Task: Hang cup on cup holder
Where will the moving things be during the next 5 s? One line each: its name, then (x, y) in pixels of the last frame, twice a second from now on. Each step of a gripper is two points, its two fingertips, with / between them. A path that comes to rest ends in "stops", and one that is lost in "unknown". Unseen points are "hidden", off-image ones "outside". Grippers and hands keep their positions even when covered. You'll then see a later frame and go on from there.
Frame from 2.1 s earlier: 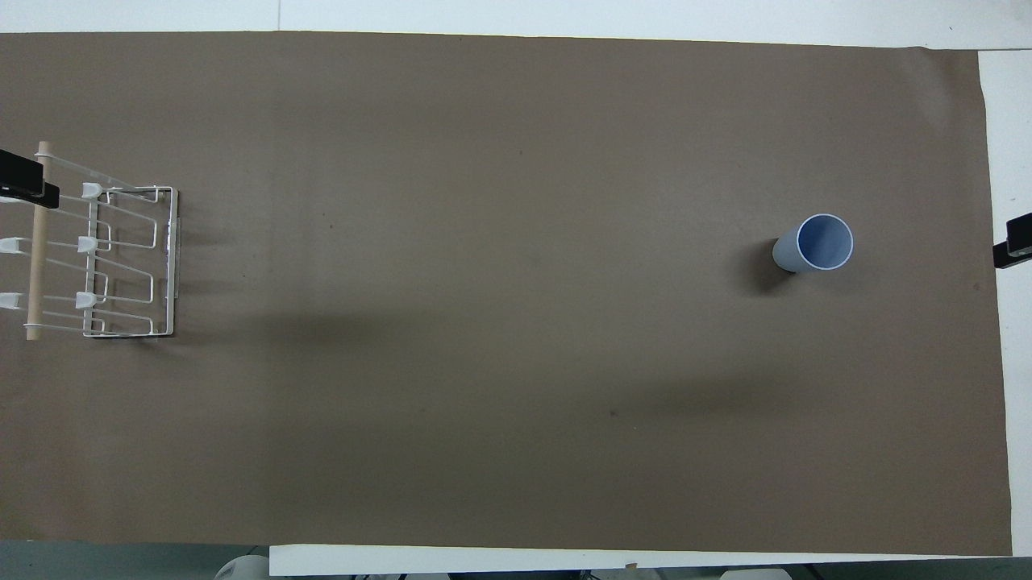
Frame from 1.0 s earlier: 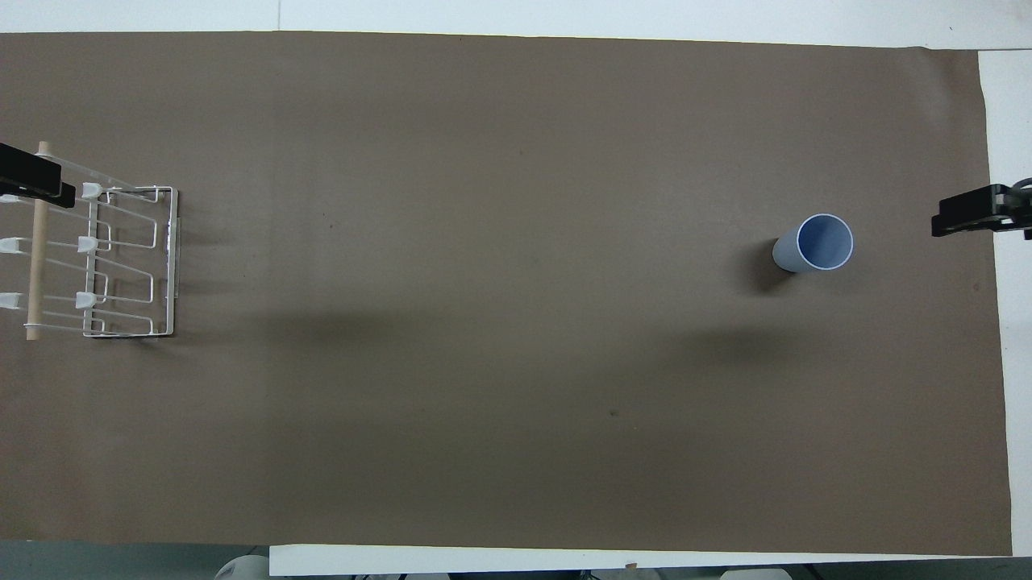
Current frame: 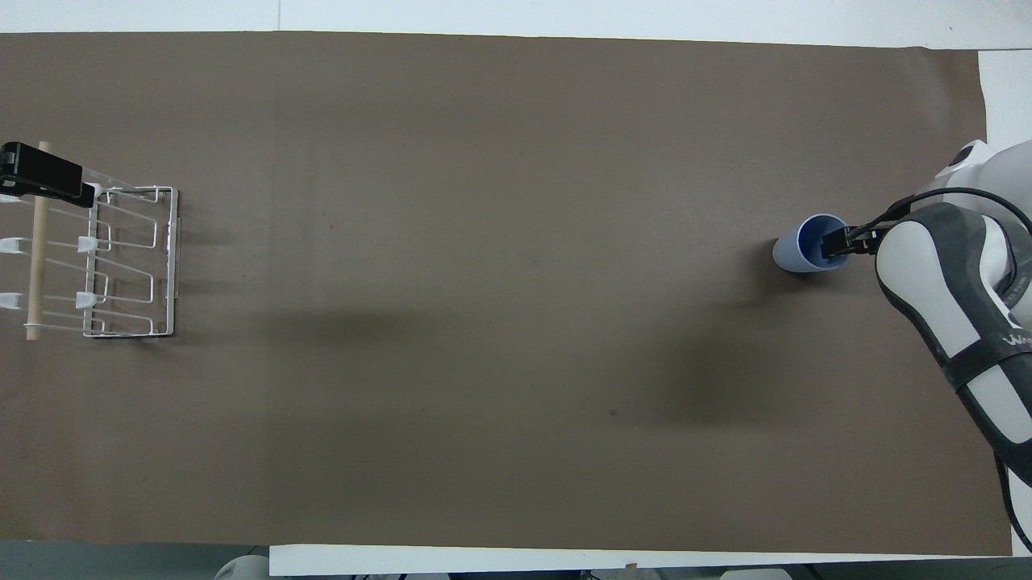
blue plastic cup: (811, 243) (814, 254) (784, 232) (597, 234) (494, 238) (434, 235) (433, 233) (434, 230) (438, 227) (440, 227) (413, 234)
robot's left gripper: (79, 195)/outside (82, 195)/outside (81, 195)/outside (89, 195)/outside (201, 173)/(134, 211) (316, 143)/(290, 223) (399, 179)/(384, 261) (420, 196)/(408, 276) (443, 192)/(436, 271) (447, 195)/(442, 263) (442, 196)/(441, 264)
robot's right gripper: (869, 246)/(823, 250) (840, 252)/(835, 253) (814, 230)/(811, 231) (630, 246)/(627, 245) (525, 265)/(523, 262) (463, 263)/(460, 260) (462, 263)/(459, 260) (462, 260)/(460, 257) (463, 257)/(461, 254) (464, 258)/(462, 255) (492, 254)/(464, 217)

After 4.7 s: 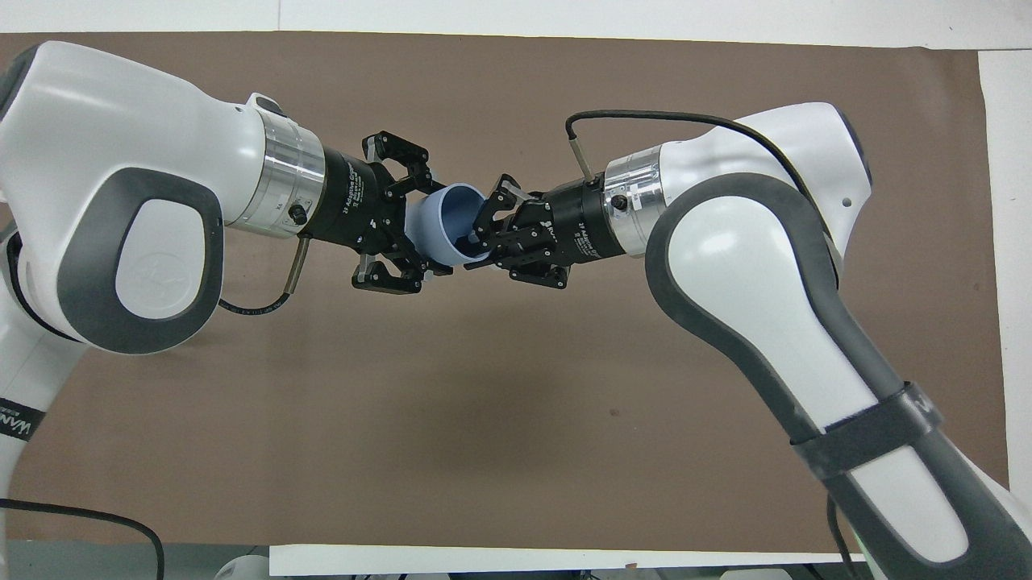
blue plastic cup: (440, 226) (397, 239) (279, 223) hidden hidden (36, 160) (43, 161) (52, 163) (58, 166) hidden (122, 197)
robot's left gripper: (447, 195)/(443, 263) (421, 200)/(420, 265) (264, 195)/(253, 256) (67, 131)/(50, 194) (19, 100)/outside (62, 134)/(38, 187) (66, 139)/(41, 192) (76, 140)/(51, 190) (79, 138)/(53, 188) (71, 133)/(39, 193) (27, 98)/outside
robot's right gripper: (466, 259)/(460, 251) (565, 234)/(526, 178) (758, 203)/(700, 167) (954, 218)/(866, 205) outside/(952, 249) outside/(958, 251) stops

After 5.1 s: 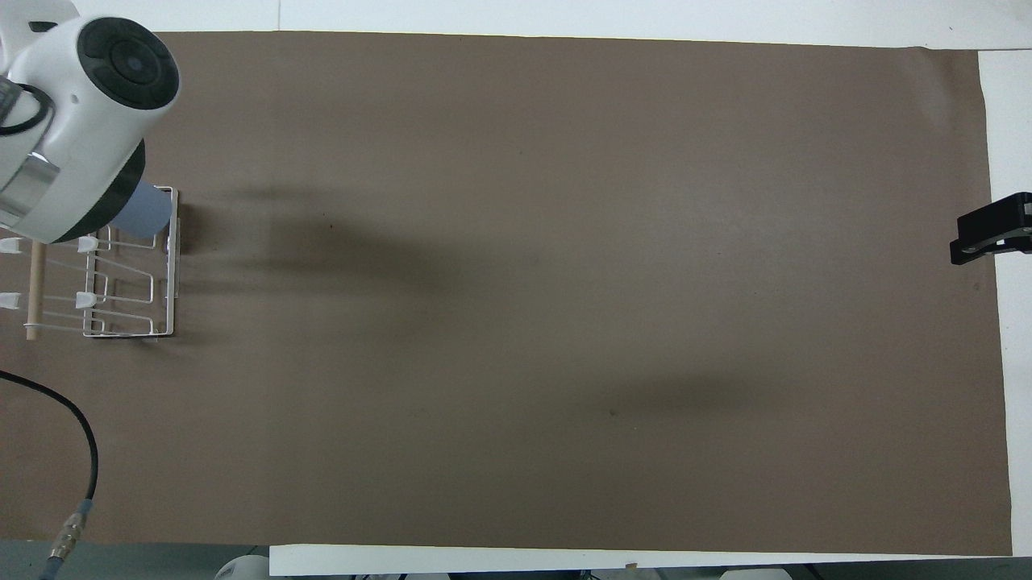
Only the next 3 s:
robot's left gripper: (26, 97)/outside (49, 131)/outside (68, 186)/outside (77, 189)/outside (66, 198)/outside (81, 211)/outside (79, 221)/outside

